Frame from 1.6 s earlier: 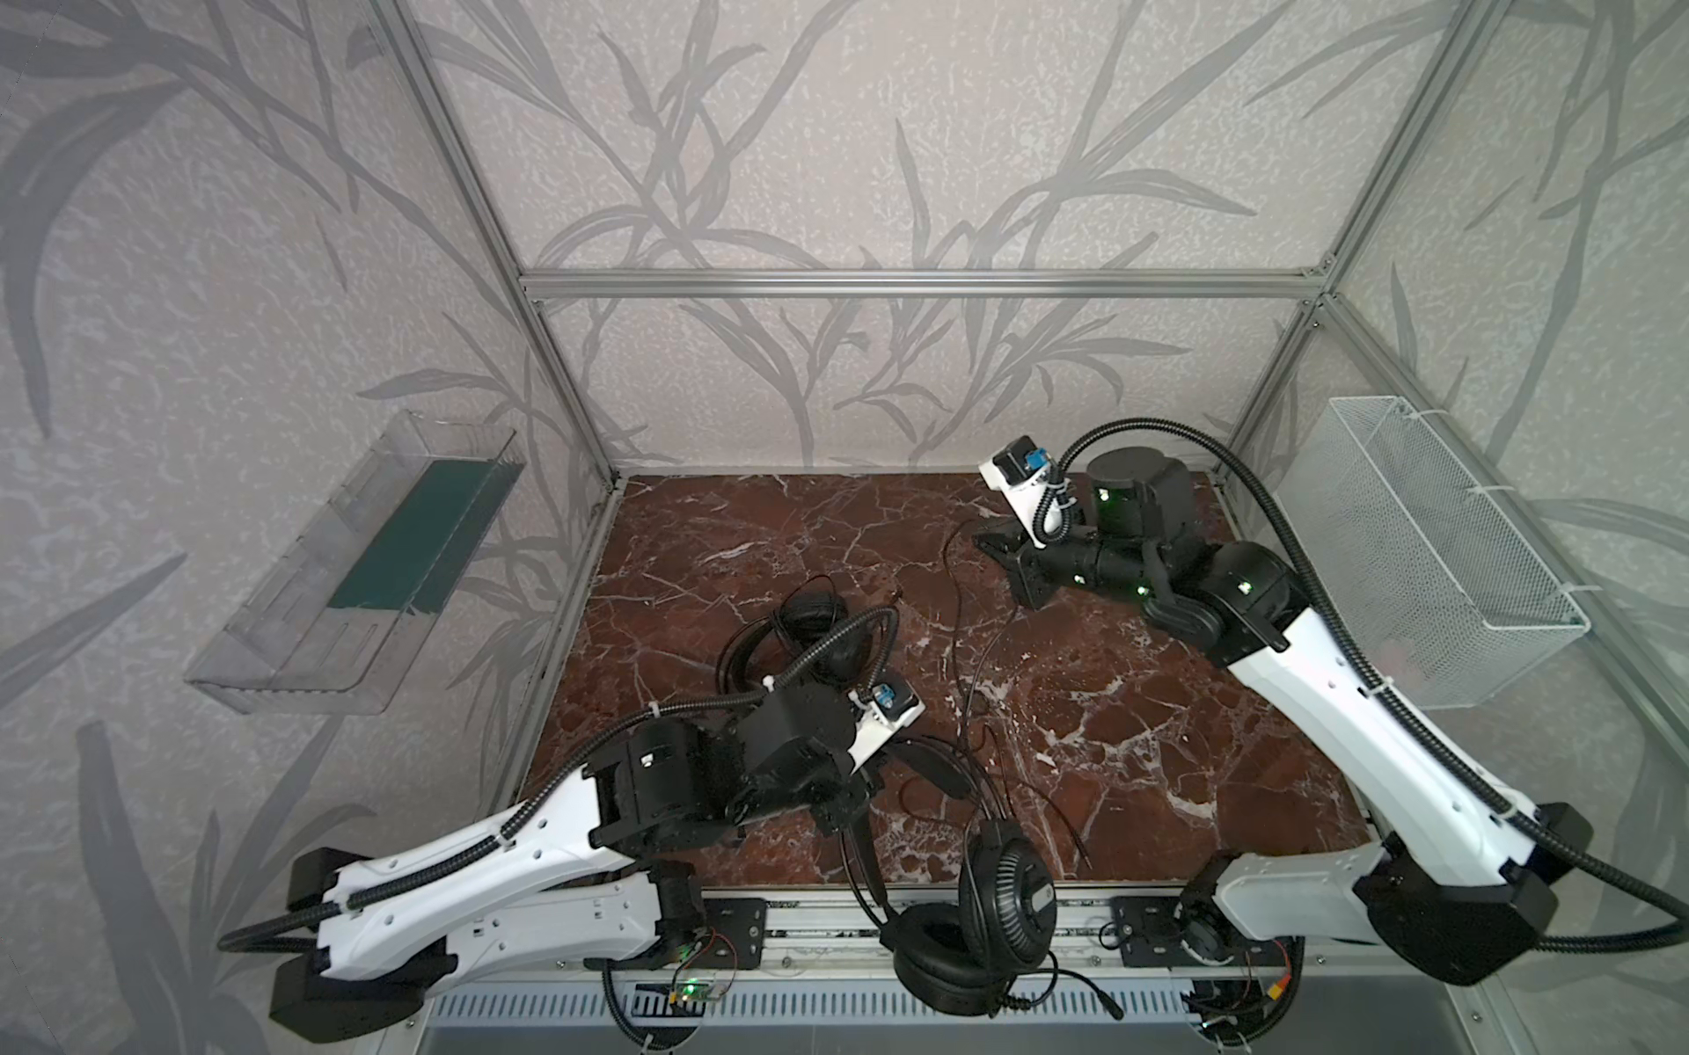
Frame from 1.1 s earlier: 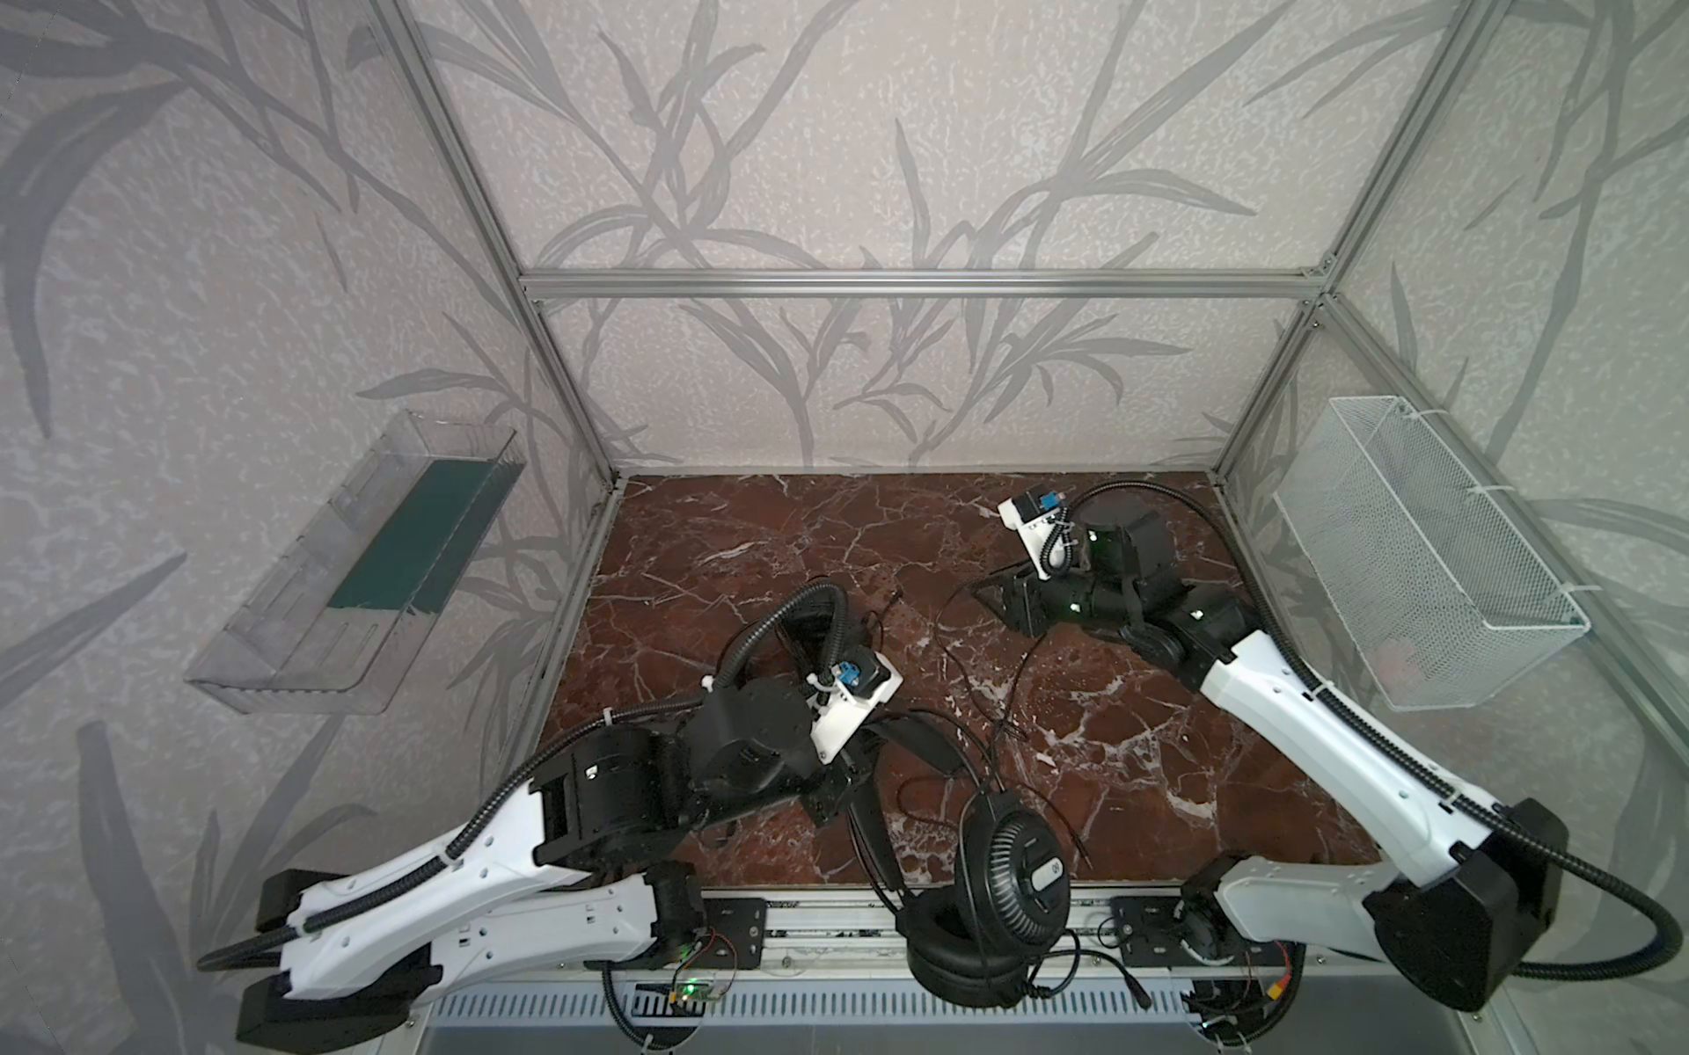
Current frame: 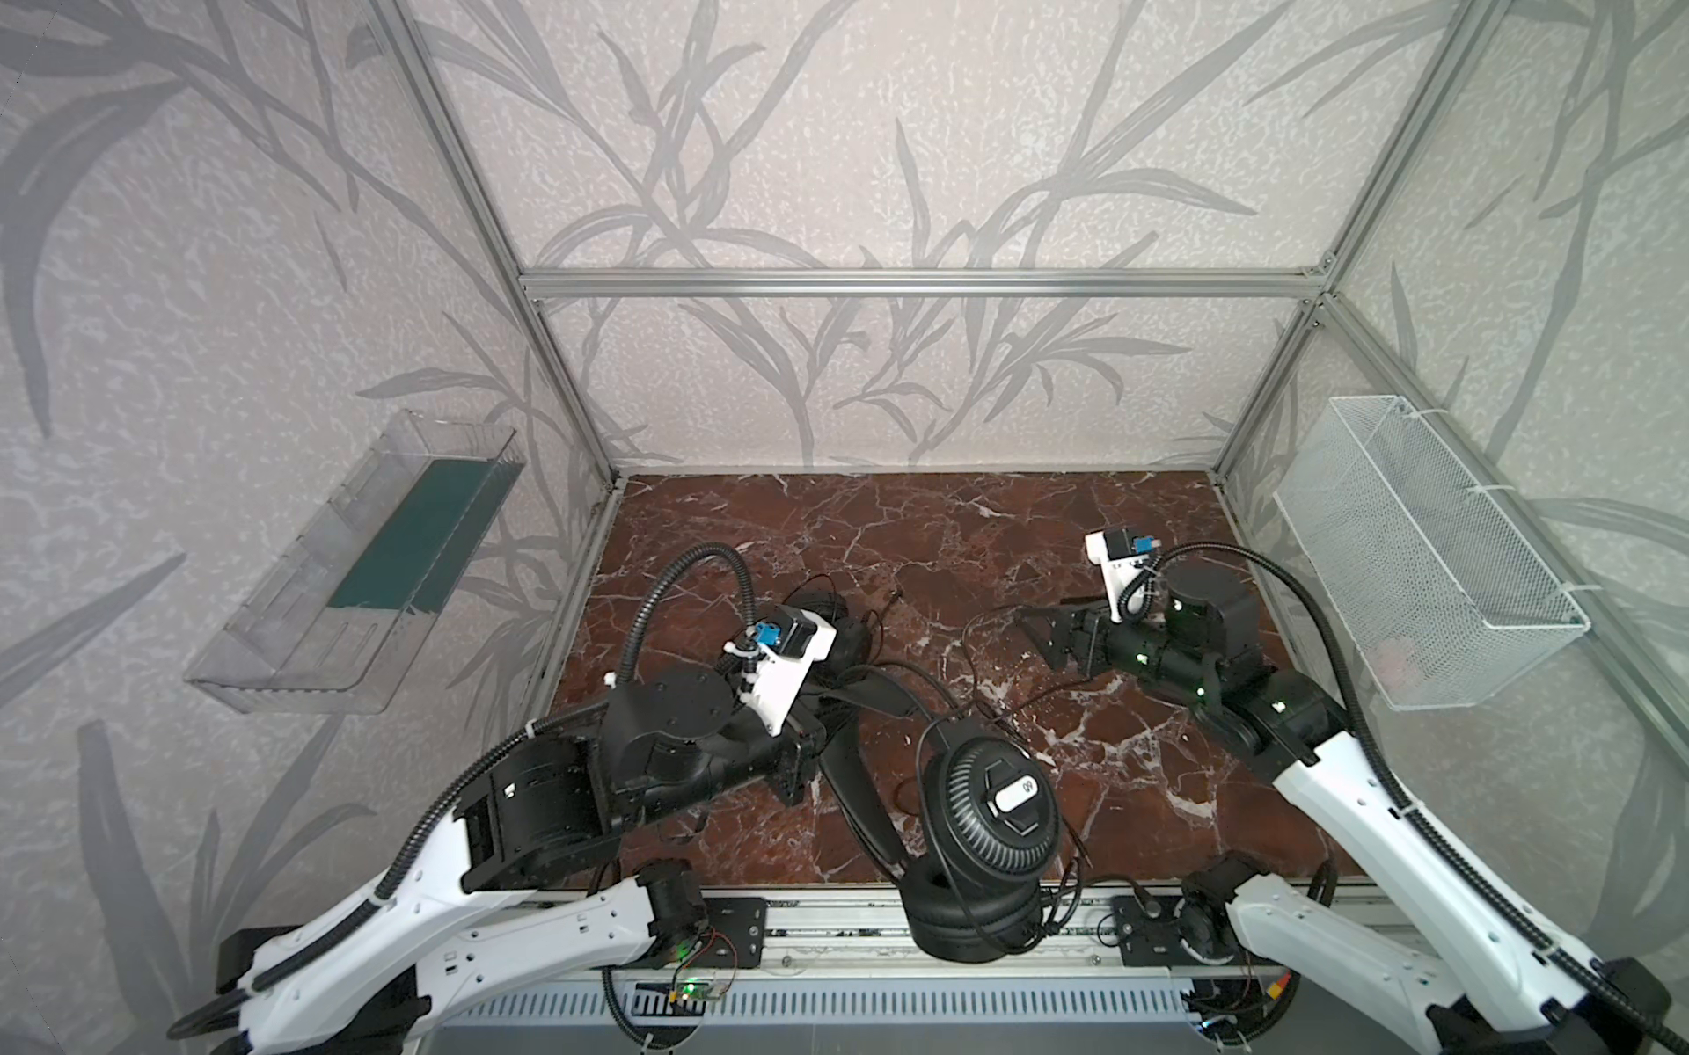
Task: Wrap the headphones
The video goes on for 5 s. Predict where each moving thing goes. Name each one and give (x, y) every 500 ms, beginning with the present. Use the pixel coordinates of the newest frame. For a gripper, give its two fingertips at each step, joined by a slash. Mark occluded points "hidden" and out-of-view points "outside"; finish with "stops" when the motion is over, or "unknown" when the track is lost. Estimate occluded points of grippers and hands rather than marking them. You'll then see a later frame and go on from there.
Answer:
black headphones with cable: (955, 823) (951, 814) (947, 805) (942, 789) (937, 763) (937, 754) (932, 754) (925, 754) (911, 644) (825, 545) (761, 473)
left gripper: (829, 733)/(842, 707) (829, 727)/(841, 702) (829, 721)/(840, 697) (829, 712)/(839, 688) (830, 698)/(840, 672) (831, 691)/(842, 665) (829, 690)/(837, 663) (824, 689)/(830, 660) (797, 641)/(792, 615) (728, 588)/(717, 567) (682, 553)/(669, 534)
right gripper: (1013, 620)/(1019, 612) (1020, 620)/(1027, 609) (1027, 620)/(1034, 606) (1042, 659)/(1049, 631) (1049, 738)/(1053, 686) (1016, 727)/(1020, 685) (1028, 693)/(1033, 668) (1052, 652)/(1058, 642) (1069, 702)/(1074, 694) (1066, 749)/(1071, 743) (1065, 796)/(1071, 791)

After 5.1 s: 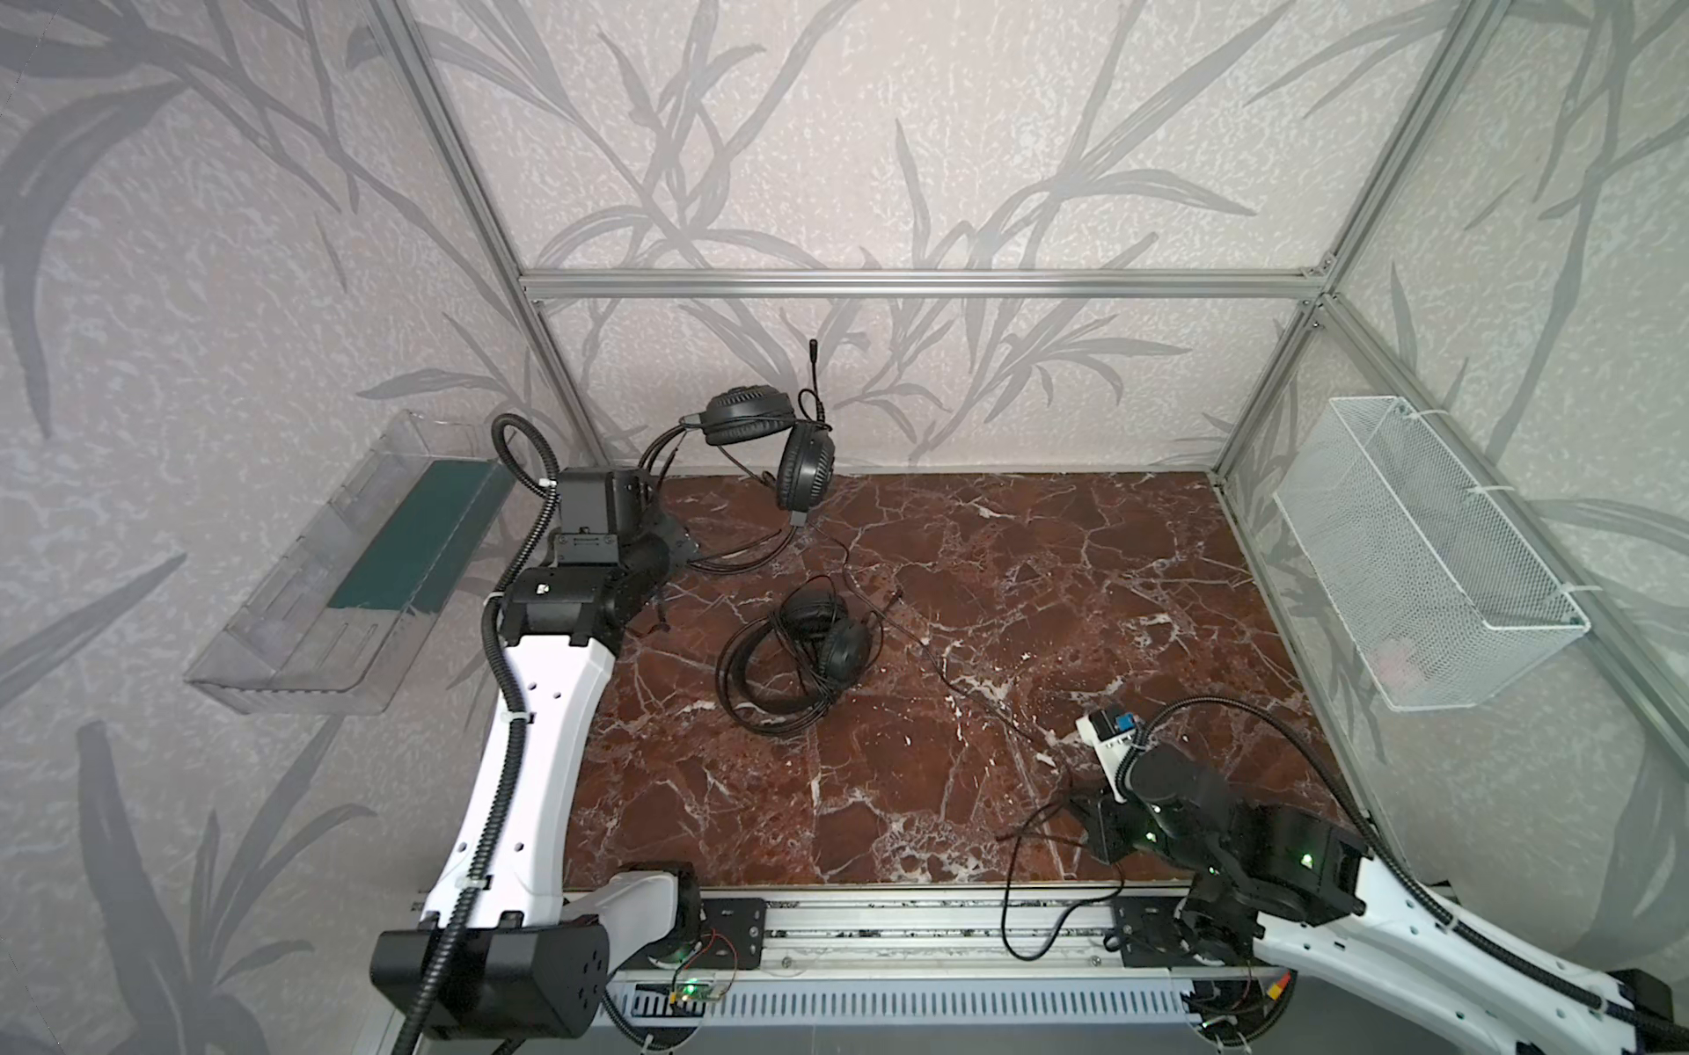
black headphones with cable: (757, 469) (747, 464) (737, 459) (792, 497) (852, 538) (866, 516) (915, 561) (934, 675) (882, 634) (855, 568) (876, 602)
left gripper: (681, 551)/(668, 533) (672, 540)/(660, 523) (663, 528)/(652, 512) (720, 540)/(715, 523) (781, 553)/(782, 535) (786, 531)/(790, 514) (835, 563)/(842, 547) (841, 655)/(853, 637) (777, 642)/(776, 622) (753, 608)/(746, 587) (771, 630)/(767, 609)
right gripper: (1066, 802)/(1072, 797) (1076, 801)/(1082, 794) (1087, 799)/(1092, 791) (1062, 789)/(1066, 781) (1034, 778)/(1037, 770) (1005, 799)/(1008, 791) (1000, 799)/(1002, 791) (1038, 766)/(1041, 758) (1059, 739)/(1061, 731) (1069, 718)/(1071, 710) (1048, 648)/(1051, 640)

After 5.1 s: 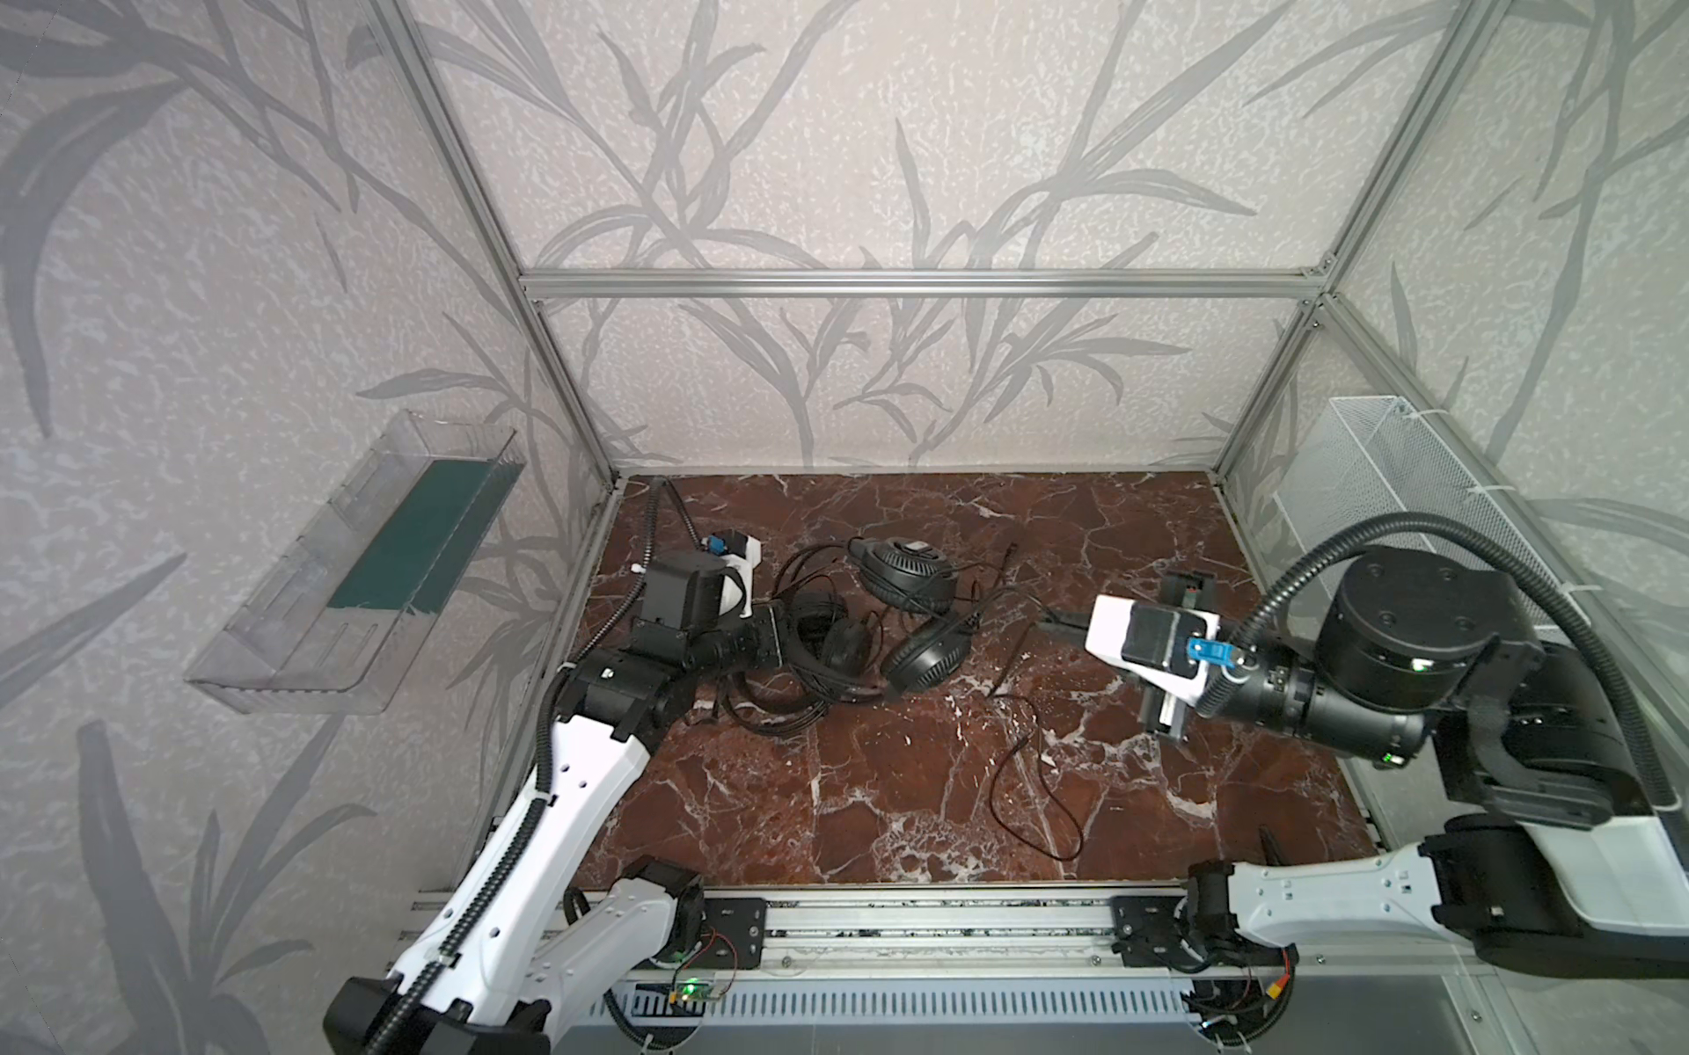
black headphones with cable: (884, 620) (876, 638) (867, 644) (847, 624) (824, 565) (817, 548) (799, 531) (768, 488) (871, 593) (926, 723) (935, 725)
left gripper: (778, 641)/(776, 620) (771, 657)/(768, 636) (755, 668)/(753, 645) (740, 661)/(733, 639) (721, 624)/(710, 603) (717, 617)/(707, 596) (707, 603)/(695, 583) (684, 567)/(670, 549) (778, 604)/(778, 583) (829, 694)/(839, 673) (824, 692)/(834, 670)
right gripper: (1040, 625)/(1042, 617) (1158, 567)/(1164, 559) (1260, 597)/(1268, 589) (1263, 609)/(1271, 601) (1174, 646)/(1182, 639) (1145, 676)/(1153, 671) (1107, 727)/(1114, 721) (1029, 804)/(1035, 797) (995, 765)/(998, 757) (1019, 723)/(1021, 715) (1006, 689)/(1010, 681)

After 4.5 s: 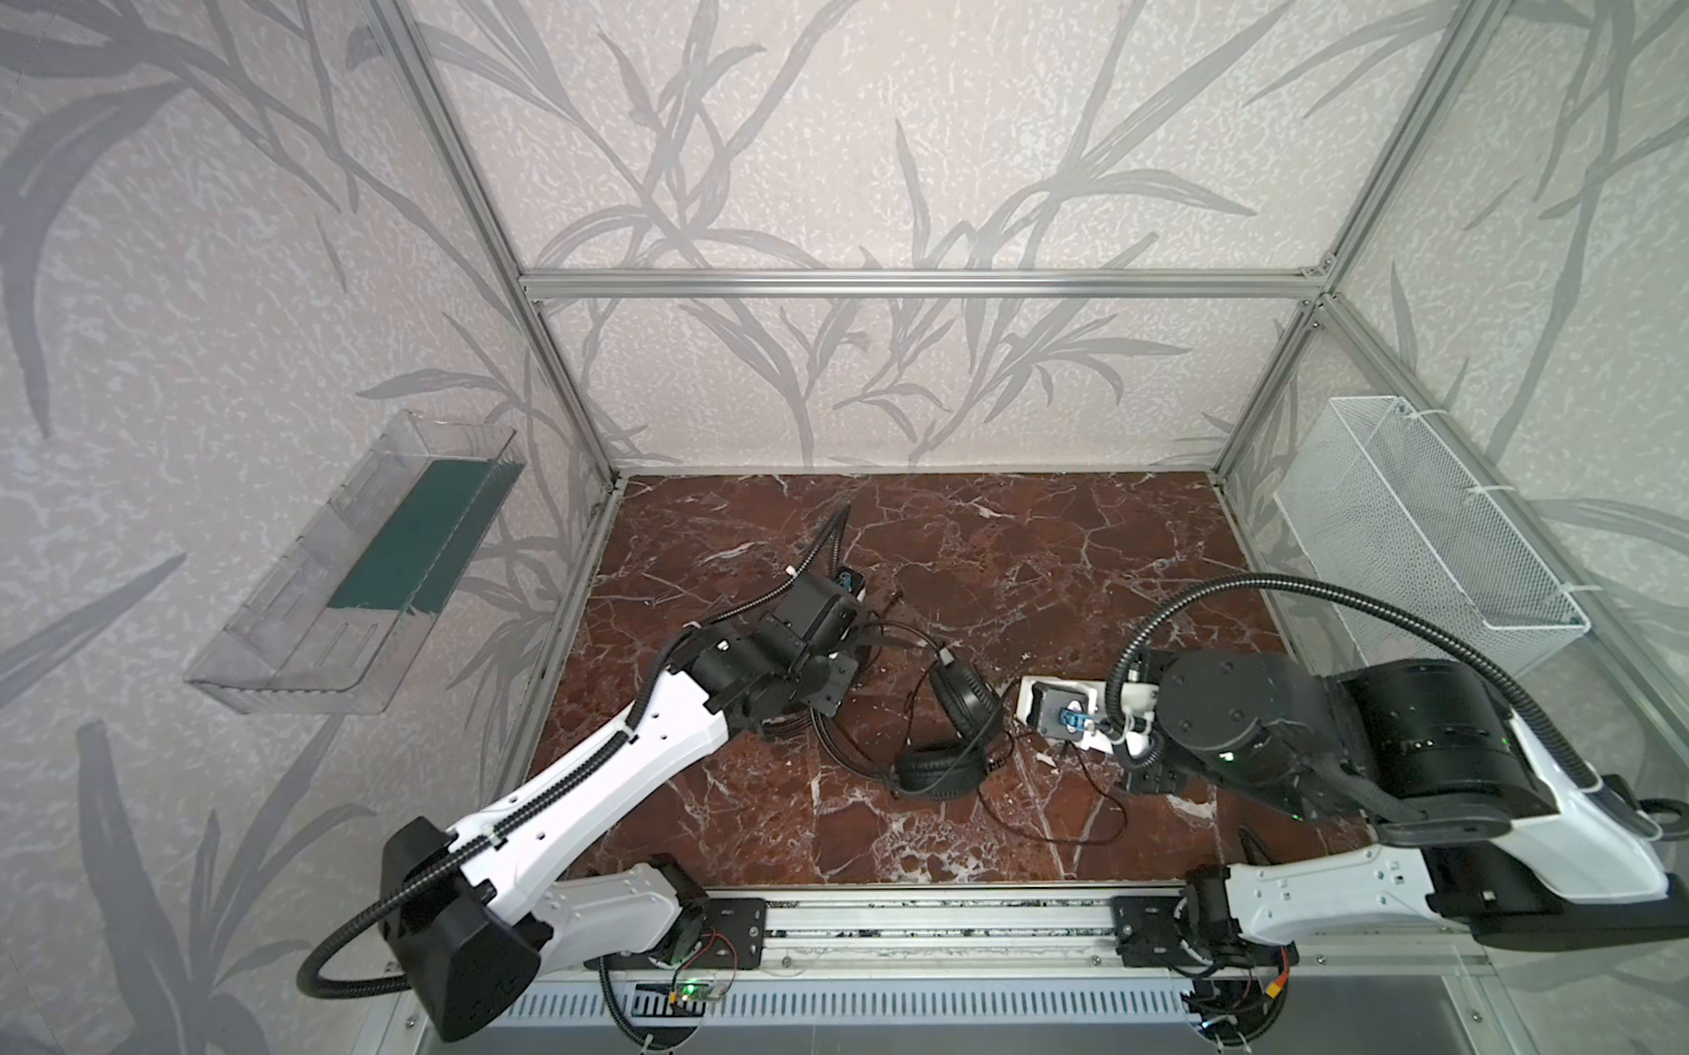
black headphones with cable: (926, 723) (935, 725) (943, 726) (947, 708) (932, 608) (912, 554) (895, 542) (894, 546) (891, 542) (870, 523) (853, 534)
left gripper: (829, 694)/(839, 673) (824, 692)/(834, 670) (819, 690)/(828, 667) (813, 678)/(820, 654) (802, 627)/(801, 604) (795, 607)/(789, 583) (782, 604)/(774, 580) (778, 604)/(771, 580) (775, 601)/(767, 577) (758, 586)/(750, 562) (742, 583)/(736, 559)
right gripper: (1019, 723)/(1021, 715) (1006, 689)/(1010, 681) (994, 655)/(999, 647) (978, 633)/(983, 625) (948, 662)/(951, 654) (932, 693)/(934, 685) (925, 705)/(927, 697) (921, 702)/(926, 694) (917, 698)/(922, 690) (923, 719)/(928, 711) (941, 733)/(946, 727)

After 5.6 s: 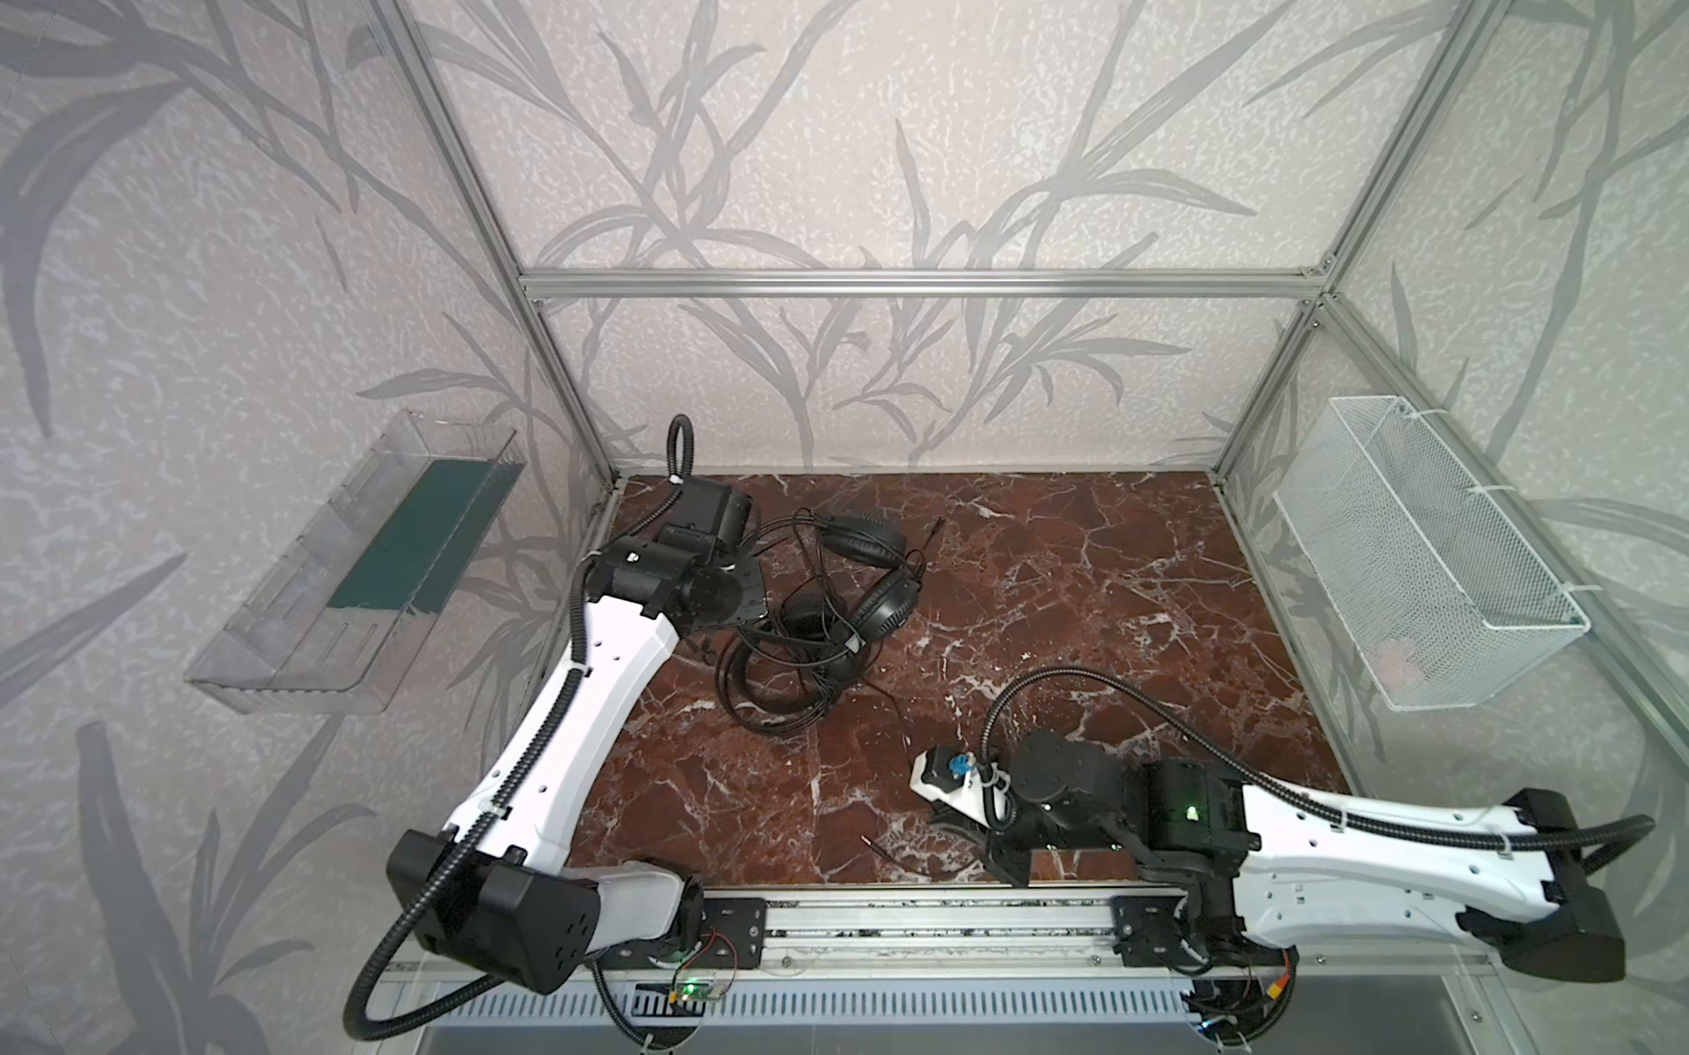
black headphones with cable: (844, 583) (875, 644) (902, 704) (937, 760) (960, 779) (972, 783) (967, 777) (959, 766) (948, 752) (951, 748) (951, 736)
left gripper: (749, 604)/(749, 583) (783, 637)/(790, 617) (810, 683)/(821, 664) (837, 723)/(852, 705) (850, 737)/(864, 716) (854, 743)/(868, 722) (844, 735)/(858, 714) (830, 724)/(842, 702) (821, 714)/(831, 690) (821, 709)/(831, 685) (819, 698)/(829, 674)
right gripper: (932, 820)/(937, 812) (933, 803)/(935, 795) (938, 778)/(940, 770) (938, 718)/(940, 710) (940, 651)/(943, 643) (942, 634)/(947, 626) (945, 623)/(950, 615) (954, 620)/(960, 612) (971, 631)/(981, 614) (991, 644)/(1019, 604) (1030, 639)/(1070, 587)

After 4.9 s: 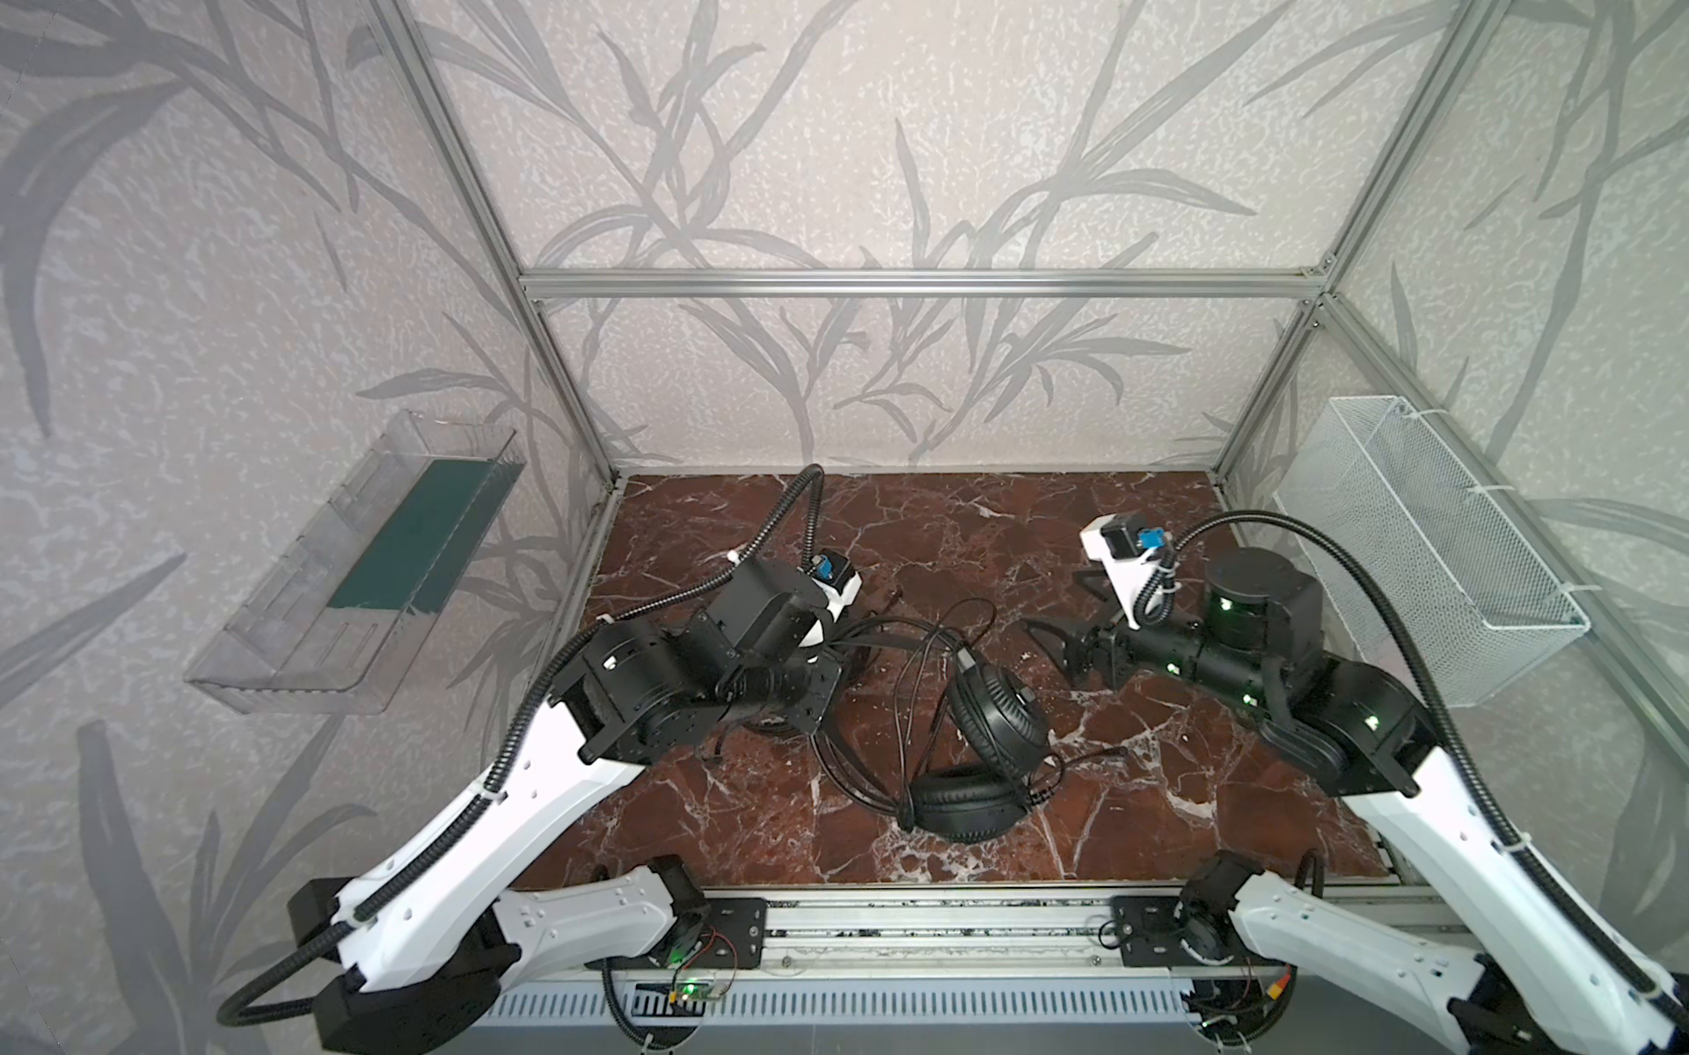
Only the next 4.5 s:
black headphones with cable: (953, 741) (945, 714) (936, 681) (934, 649) (937, 638) (940, 633) (907, 587) (885, 592) (897, 644) (913, 669)
left gripper: (821, 702)/(831, 678) (813, 684)/(820, 660) (808, 664)/(811, 641) (805, 649)/(808, 625) (813, 641)/(815, 617) (813, 638)/(815, 615) (795, 595)/(796, 573) (786, 592)/(789, 571) (805, 635)/(812, 614) (822, 660)/(831, 640)
right gripper: (1027, 633)/(1072, 578) (1042, 661)/(1064, 625) (1030, 699)/(1037, 675) (974, 738)/(982, 715) (932, 686)/(945, 665) (900, 644)/(913, 630) (902, 700)/(910, 690) (912, 738)/(917, 731) (919, 749)/(925, 741) (909, 790)/(913, 782)

